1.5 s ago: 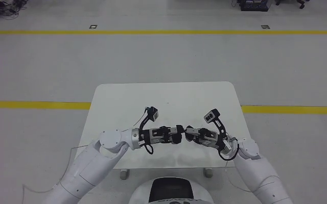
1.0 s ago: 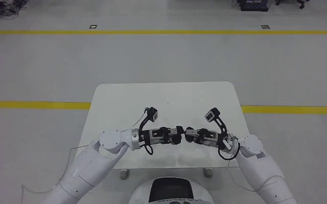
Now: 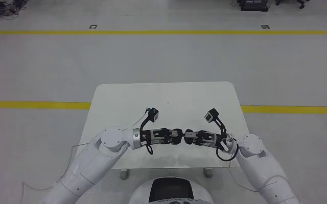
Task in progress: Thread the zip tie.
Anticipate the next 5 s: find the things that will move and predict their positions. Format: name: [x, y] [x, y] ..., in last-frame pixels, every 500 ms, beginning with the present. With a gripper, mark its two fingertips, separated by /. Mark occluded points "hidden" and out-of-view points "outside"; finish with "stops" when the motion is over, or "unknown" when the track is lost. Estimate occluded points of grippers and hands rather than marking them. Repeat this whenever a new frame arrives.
small black zip tie head piece: [182, 135] [181, 135] [181, 135] [181, 135] [181, 134] [180, 132] [179, 130] [176, 126] stops
robot's left gripper: [181, 136]/[182, 133] [181, 135]/[182, 133] [181, 135]/[182, 134] [182, 135]/[182, 135] [181, 133]/[181, 133] [180, 133]/[180, 133] [177, 129]/[177, 129] [175, 125]/[175, 125] stops
robot's right gripper: [183, 135]/[183, 135] [182, 134]/[182, 135] [182, 134]/[182, 134] [182, 134]/[182, 134] [197, 126]/[189, 134] [198, 125]/[193, 132] [197, 122]/[207, 123] [197, 121]/[213, 121] [194, 126]/[214, 123] [191, 131]/[213, 127] [194, 131]/[219, 126]

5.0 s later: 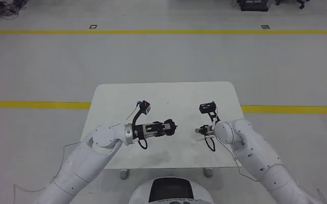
robot's right gripper: [194, 131]/[219, 126] [197, 134]/[223, 128] [196, 136]/[221, 132] [195, 133]/[220, 130] [200, 134]/[215, 132] [203, 136]/[211, 135] [203, 136]/[210, 135] [204, 136]/[210, 136] [206, 137]/[207, 137] [205, 132]/[206, 132] [209, 123]/[209, 123]

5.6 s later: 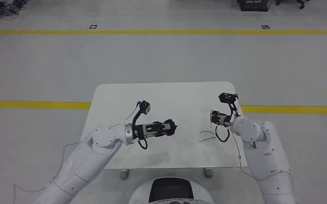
thin black zip tie: [211, 119] [209, 115] [211, 110] [215, 105] [214, 104] [210, 105] [204, 107] [198, 107] [192, 109] [189, 110] [186, 111]
small black zip tie head piece: [175, 126] [175, 126] [175, 126] [176, 126] [177, 125] [178, 124] [179, 120] [178, 118] [175, 118] [172, 119] [170, 120]
robot's left gripper: [175, 126]/[175, 126] [175, 126]/[175, 126] [175, 126]/[175, 126] [175, 126]/[175, 126] [176, 125]/[176, 125] [179, 122]/[179, 122] [179, 119]/[179, 118] [177, 117]/[178, 117] [175, 118]/[175, 118] [172, 118]/[172, 118] [170, 120]/[170, 120]
robot's right gripper: [209, 116]/[210, 116] [208, 109]/[208, 109] [210, 106]/[210, 106] [220, 99]/[220, 100] [218, 99]/[217, 99] [209, 102]/[209, 102] [206, 102]/[206, 102] [199, 104]/[199, 104] [192, 106]/[192, 106] [190, 107]/[190, 107] [186, 109]/[186, 109]

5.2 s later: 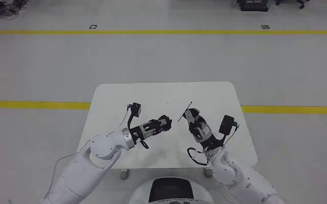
thin black zip tie: [185, 112] [185, 112] [183, 111] [181, 111] [179, 111] [177, 111] [175, 113] [175, 114] stops
robot's right gripper: [186, 109]/[186, 109] [186, 109]/[186, 109] [183, 110]/[183, 109] [181, 109]/[182, 109] [180, 109]/[180, 109] [178, 109]/[178, 109] [176, 111]/[176, 111] [176, 112]/[176, 112] [177, 113]/[177, 113] [175, 114]/[175, 114] [179, 114]/[186, 108]

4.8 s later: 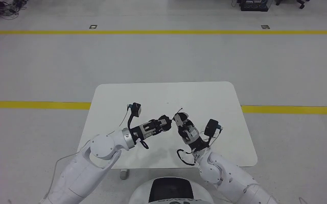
thin black zip tie: [175, 116] [174, 116] [178, 111] [178, 103] [177, 100] stops
small black zip tie head piece: [170, 121] [171, 120] [175, 116] [176, 110] [176, 108] [177, 107] [179, 106] stops
robot's left gripper: [170, 120]/[170, 120] [170, 120]/[170, 120] [174, 114]/[174, 114] [176, 111]/[176, 111] [178, 109]/[177, 109] [179, 110]/[179, 109] [181, 107]/[181, 107] stops
robot's right gripper: [175, 114]/[176, 114] [179, 119]/[192, 107] [190, 104]/[193, 107] [190, 104]/[184, 114] [213, 100]/[186, 119] [209, 101]/[181, 123] [212, 99]/[180, 121] [210, 97]/[181, 118] [198, 100]/[179, 114] [193, 101]/[178, 113] [187, 104]/[182, 108]

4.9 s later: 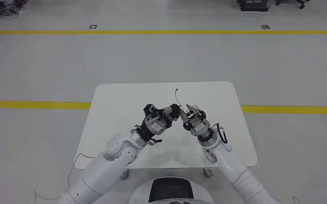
thin black zip tie: [178, 100] [181, 100] [183, 103] [181, 105] [181, 107] [181, 109] [181, 111] [181, 112] [180, 113] stops
robot's right gripper: [189, 103]/[181, 109] [182, 108]/[182, 108] [181, 110]/[181, 110] [181, 111]/[181, 112] [181, 113]/[181, 113] [182, 114]/[182, 114] [182, 115]/[182, 116] [182, 116]/[182, 117] [181, 118]/[181, 119] stops

